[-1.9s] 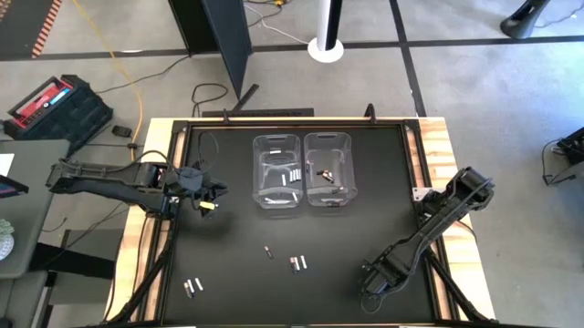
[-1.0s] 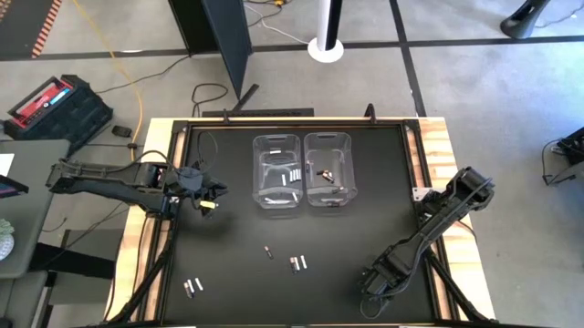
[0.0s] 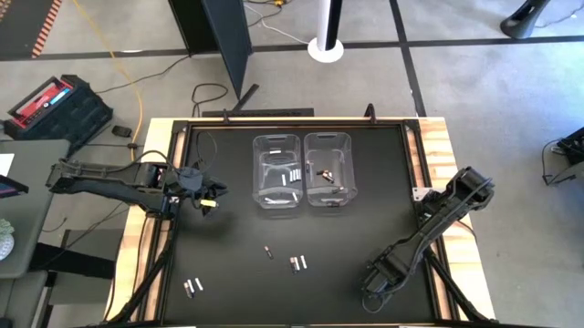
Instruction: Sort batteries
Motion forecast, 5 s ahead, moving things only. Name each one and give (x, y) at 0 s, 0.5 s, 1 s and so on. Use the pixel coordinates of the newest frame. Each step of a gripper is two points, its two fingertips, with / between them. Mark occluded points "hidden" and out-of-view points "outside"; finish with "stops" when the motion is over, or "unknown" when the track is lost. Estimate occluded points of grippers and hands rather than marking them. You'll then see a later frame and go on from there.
white battery: hidden (400, 281) (401, 280) (404, 278) (405, 277) (404, 277) (394, 274) (379, 269) hidden hidden hidden
right gripper: (392, 288)/(401, 278) (395, 285)/(401, 277) (397, 282)/(401, 276) (399, 279)/(403, 274) (401, 278)/(403, 272) (399, 278)/(402, 272) (389, 275)/(392, 269) (371, 269)/(375, 264) (330, 261)/(335, 257) (308, 239)/(312, 236) (295, 199)/(300, 197)

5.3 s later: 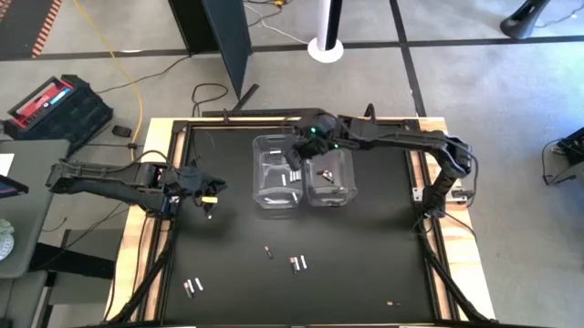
right gripper: (293, 170)/(297, 169) (276, 178)/(281, 177) (273, 182)/(278, 182) (285, 190)/(292, 189) (307, 201)/(315, 198) (330, 212)/(339, 207) (362, 251)/(370, 244) (380, 289)/(388, 280) (386, 308)/(395, 296) stops

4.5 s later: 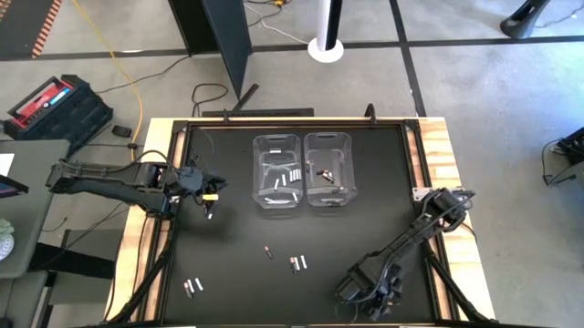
black and copper battery: (393, 303) (393, 303) (394, 304) (392, 301) (389, 292) hidden hidden hidden hidden (326, 183) (325, 187)
right gripper: (388, 311)/(396, 298) (388, 309)/(395, 299) (390, 307)/(394, 301) (388, 301)/(392, 297) (378, 276)/(382, 272) (359, 234)/(363, 231) (339, 190)/(343, 187) (322, 167)/(327, 164) (316, 174)/(323, 171) (317, 173)/(326, 169) (321, 167)/(330, 162)

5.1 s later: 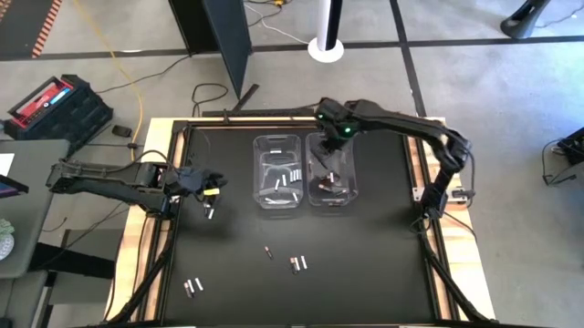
right gripper: (321, 166)/(331, 160) (351, 173)/(360, 166) (371, 237)/(379, 225) (367, 248)/(374, 234) (368, 240)/(374, 227) stops

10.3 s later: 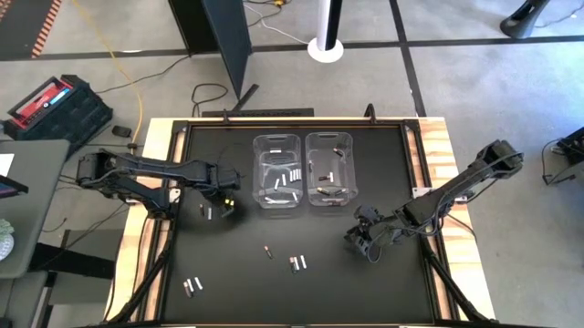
left gripper: (223, 206)/(220, 200) (234, 177)/(232, 173) (250, 162)/(248, 158) (272, 168)/(271, 163) (274, 173)/(273, 163) (271, 171)/(269, 158) (249, 168)/(245, 155) (216, 186)/(210, 174) (210, 194)/(204, 182) (204, 201)/(198, 190) (207, 209)/(195, 202)

